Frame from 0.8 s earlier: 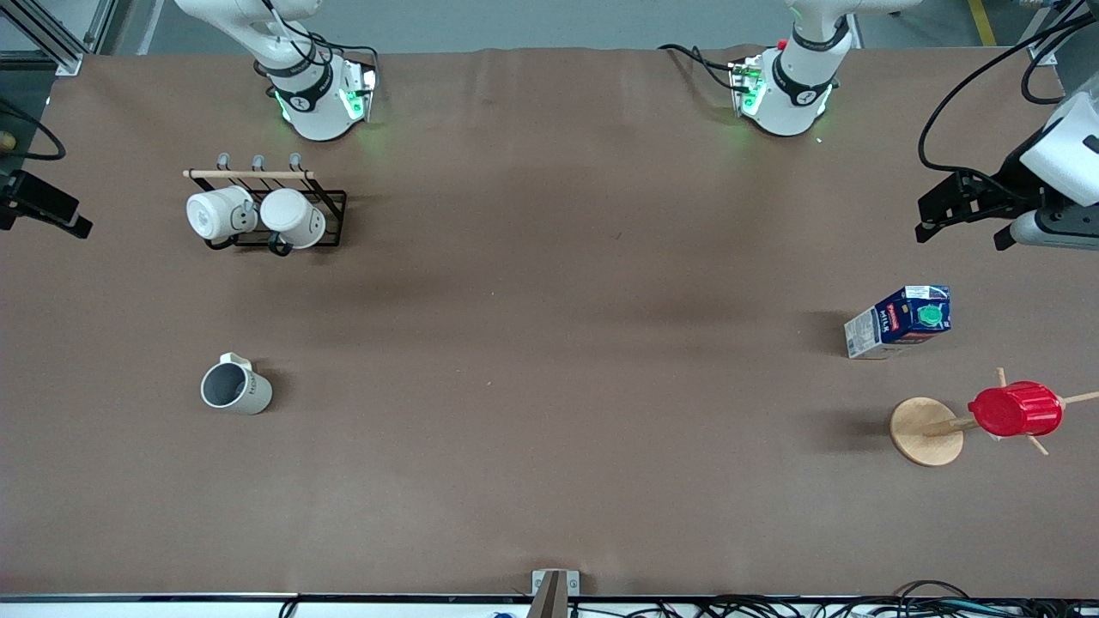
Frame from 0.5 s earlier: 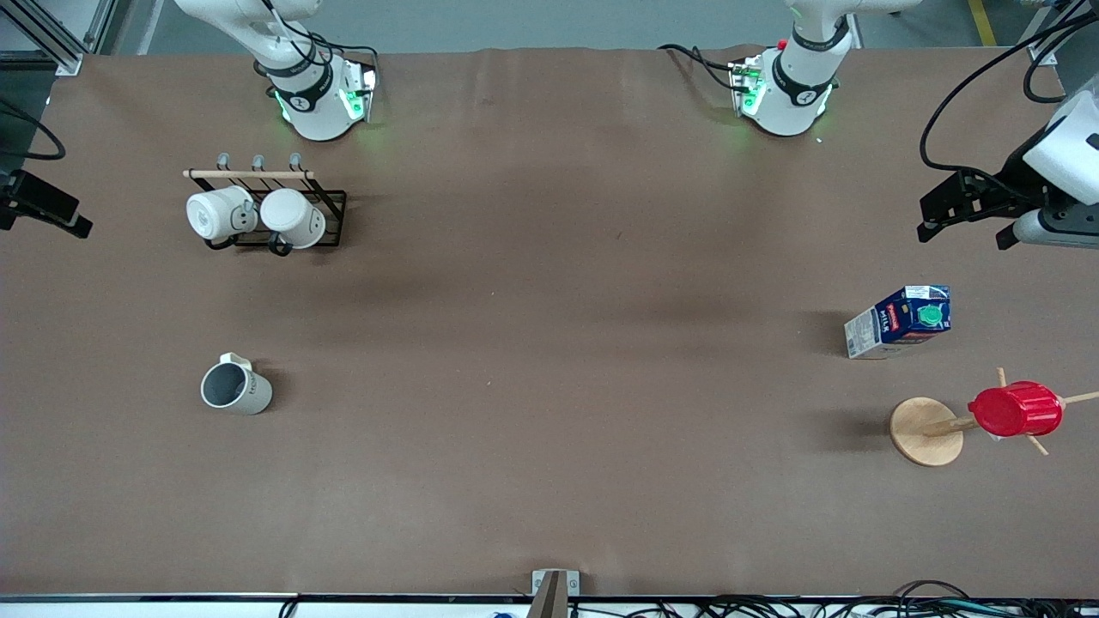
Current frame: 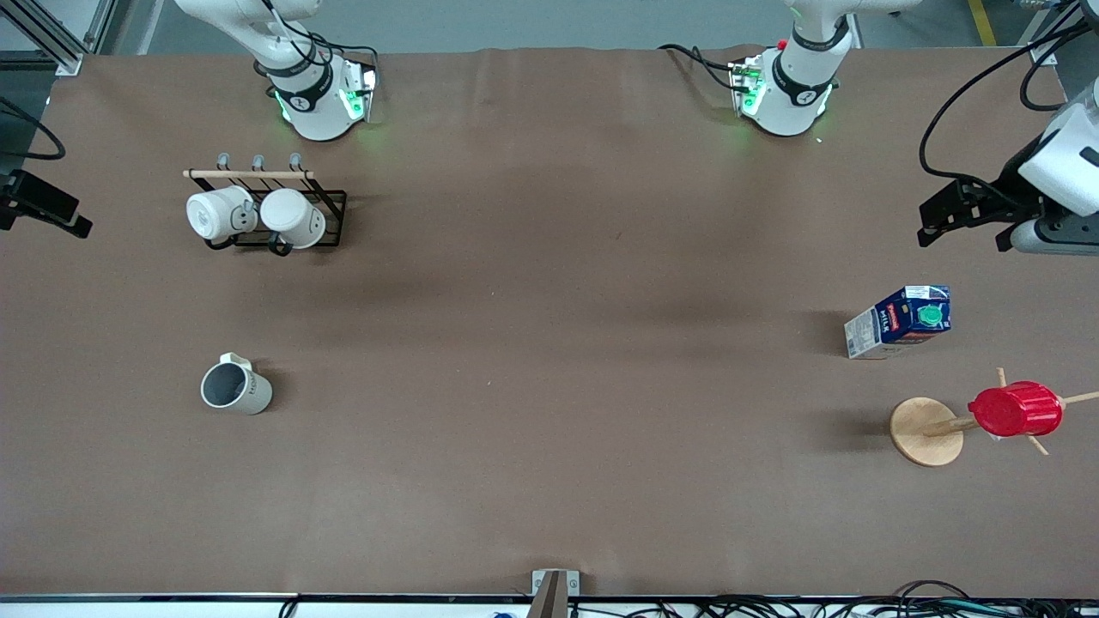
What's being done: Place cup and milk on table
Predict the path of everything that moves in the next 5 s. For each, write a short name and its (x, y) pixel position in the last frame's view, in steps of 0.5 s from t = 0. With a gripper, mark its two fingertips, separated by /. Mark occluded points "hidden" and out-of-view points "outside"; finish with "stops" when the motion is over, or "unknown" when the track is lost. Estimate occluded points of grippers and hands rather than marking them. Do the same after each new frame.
grey mug: (235, 385) (235, 385) (235, 385) (235, 385) (235, 385) (235, 385) (246, 389) (365, 371) (492, 337) (527, 337) (552, 341)
blue and white milk carton: (898, 321) (898, 321) (898, 321) (898, 321) (898, 321) (898, 321) (898, 321) (900, 324) (901, 335) (826, 331) (742, 325)
robot's left gripper: (924, 242)/(996, 246) (951, 290)/(1017, 292) (937, 323)/(994, 321) (916, 326)/(968, 324) (900, 324)/(951, 322) (893, 321)/(942, 319) (896, 320)/(941, 317) (900, 322)/(937, 320) (904, 333)/(944, 333) (839, 337)/(879, 341) (740, 317)/(780, 321)
robot's right gripper: (15, 223)/(87, 231) (15, 224)/(86, 231) (52, 341)/(120, 335) (143, 393)/(197, 384) (173, 398)/(223, 388) (200, 398)/(226, 393) (216, 397)/(218, 397) (331, 379)/(333, 379) (472, 340)/(474, 340) (523, 345)/(525, 345) (528, 345)/(544, 343)

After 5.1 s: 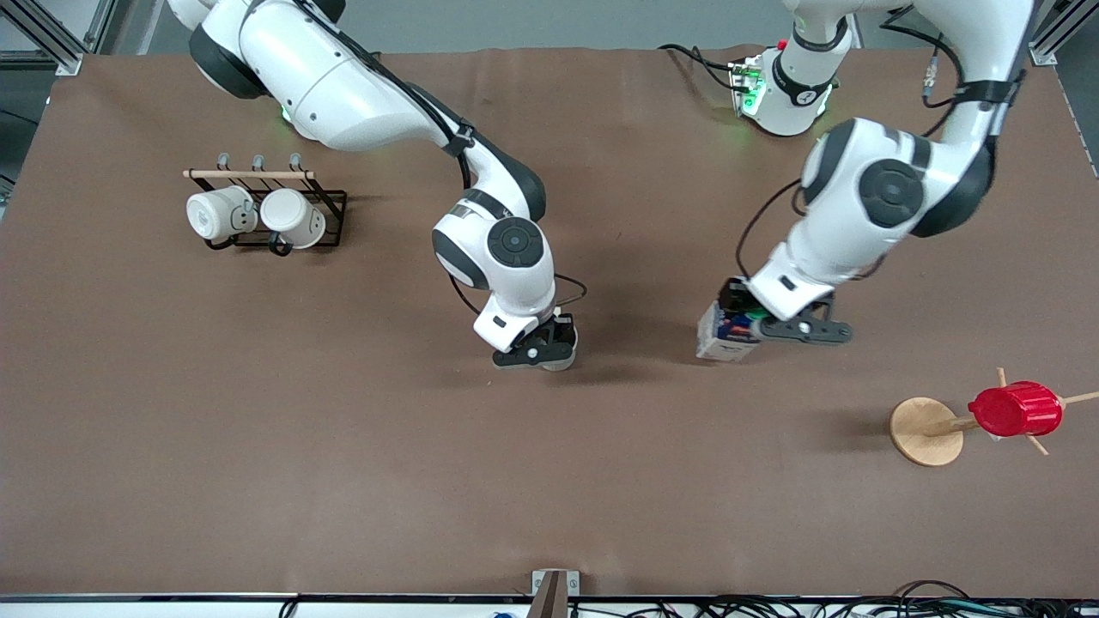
blue and white milk carton: (731, 324) (661, 319) (617, 321) (610, 328) stops
robot's left gripper: (727, 314)/(768, 317) (637, 295)/(677, 295) (595, 309)/(635, 309) (595, 319)/(634, 319) (596, 324)/(635, 323) (591, 325)/(642, 325) (609, 326)/(665, 324) (690, 326)/(751, 325) (754, 308)/(818, 310) (840, 281)/(910, 285) (890, 234)/(963, 243)
robot's right gripper: (526, 347)/(547, 344) (396, 355)/(455, 363) (171, 330)/(241, 344) (1, 247)/(82, 258) (26, 231)/(102, 241) stops

